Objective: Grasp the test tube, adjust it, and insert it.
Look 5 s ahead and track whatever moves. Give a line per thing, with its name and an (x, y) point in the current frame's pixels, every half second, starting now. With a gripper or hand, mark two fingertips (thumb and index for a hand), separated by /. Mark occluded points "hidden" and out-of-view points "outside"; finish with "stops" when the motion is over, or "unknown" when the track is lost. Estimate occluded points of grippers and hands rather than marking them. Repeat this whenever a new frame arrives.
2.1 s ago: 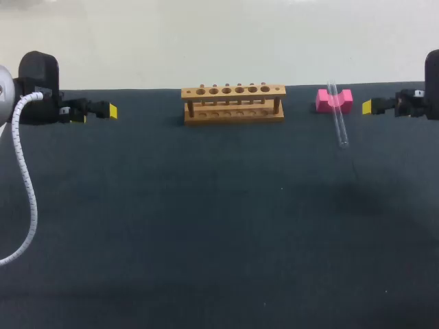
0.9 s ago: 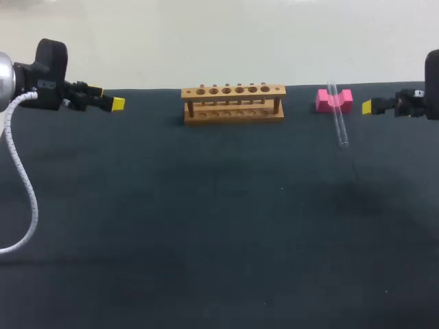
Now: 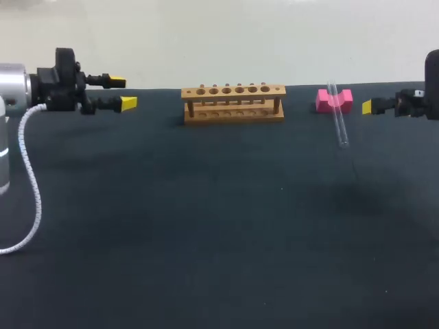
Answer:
robot's right gripper: (364, 111)/(395, 113) (364, 111)/(395, 113) (364, 111)/(395, 113) (364, 107)/(395, 108) (349, 108)/(382, 108) (333, 108)/(369, 109) (325, 112)/(362, 113) (323, 115)/(359, 116) (324, 115)/(360, 116) (321, 115)/(357, 116) (324, 117)/(354, 117)

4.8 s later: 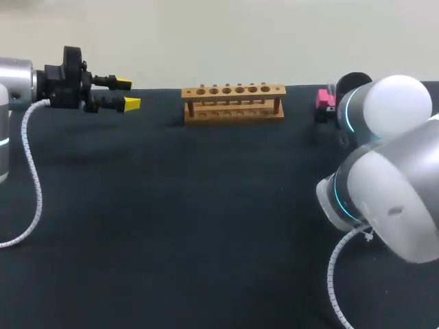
clear glass test tube: (338, 114) (338, 114) (338, 114) (334, 112) (330, 110) (324, 107) (323, 109) (316, 106) (288, 99) (266, 98) (256, 99)
robot's right gripper: (322, 117)/(357, 118) (327, 117)/(350, 117) (332, 117)/(342, 117) (335, 116)/(343, 117) (330, 114)/(339, 114) (316, 111)/(325, 112) (317, 112)/(326, 113) (310, 110)/(320, 111) (283, 104)/(292, 105) (260, 104)/(269, 105) (250, 106)/(259, 107)

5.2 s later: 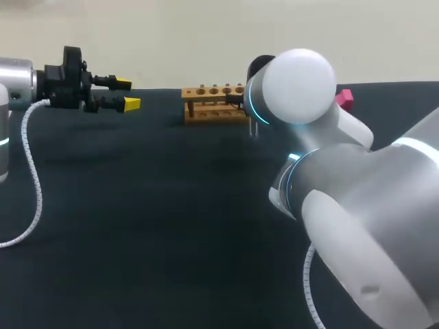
clear glass test tube: (254, 100) (254, 104) (254, 107) (253, 110) (253, 110) (257, 106) (263, 101) (269, 98) stops
human hand: outside outside outside outside outside outside outside outside outside (338, 81)/(326, 71) (279, 72)/(271, 63)
robot's right gripper: (248, 107)/(257, 108) (248, 110)/(256, 111) (248, 112)/(256, 113) (247, 116)/(255, 117) (247, 118)/(255, 119) (251, 111)/(259, 113) (258, 106)/(267, 108) (265, 101)/(275, 103) stops

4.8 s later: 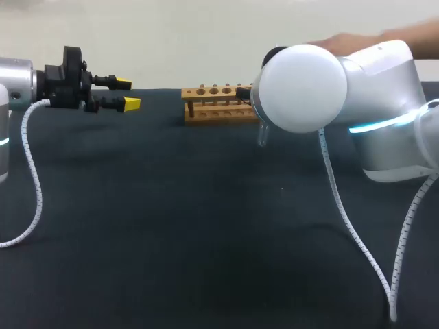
clear glass test tube: (269, 97) (269, 95) (269, 94) (262, 94) (255, 94) (250, 95) (250, 100) (252, 110) (252, 110) (252, 100) (255, 97)
human hand: (280, 71)/(272, 62) (279, 73)/(270, 64) (317, 84)/(305, 74) outside outside outside outside outside outside outside outside
robot's right gripper: (265, 102)/(274, 103) (265, 102)/(274, 104) (265, 102)/(274, 103) (257, 105)/(267, 105) (249, 106)/(258, 106) (246, 104)/(255, 104) (247, 108)/(255, 108) (248, 115)/(257, 115) (249, 115)/(258, 116) (248, 106)/(256, 108) (251, 102)/(260, 104)

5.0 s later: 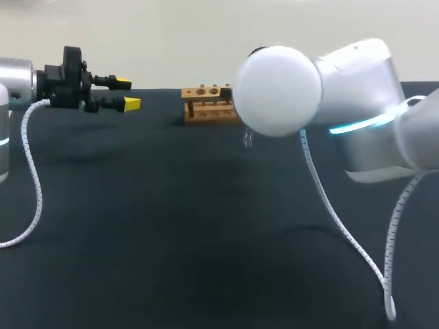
clear glass test tube: (255, 97) (257, 98) (259, 99) (260, 100) (261, 101) (259, 102) (252, 105) (247, 106) (246, 104) (246, 107) (246, 111)
robot's right gripper: (251, 102)/(260, 104) (252, 104)/(262, 106) (252, 104)/(262, 106) (252, 105)/(262, 106) (253, 105)/(262, 107) (252, 105)/(262, 106) (249, 111)/(258, 111) (243, 112)/(252, 112) (242, 111)/(251, 111) (242, 114)/(251, 114) (242, 116)/(251, 117)

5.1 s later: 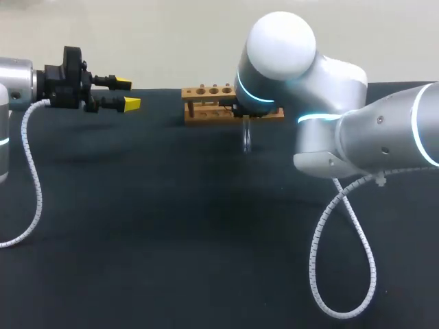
clear glass test tube: (246, 112) (245, 110) (249, 103) (253, 99) (255, 93) (256, 70) (258, 51) (259, 43) (257, 44) (258, 49) (257, 57)
robot's right gripper: (242, 117)/(251, 117) (241, 114)/(250, 115) (244, 108)/(253, 110) (247, 104)/(257, 106) (248, 103)/(258, 105) (250, 80)/(259, 82) (254, 55)/(263, 57) (255, 48)/(265, 50) (252, 49)/(261, 50) (253, 52)/(262, 53) (253, 60)/(261, 61)

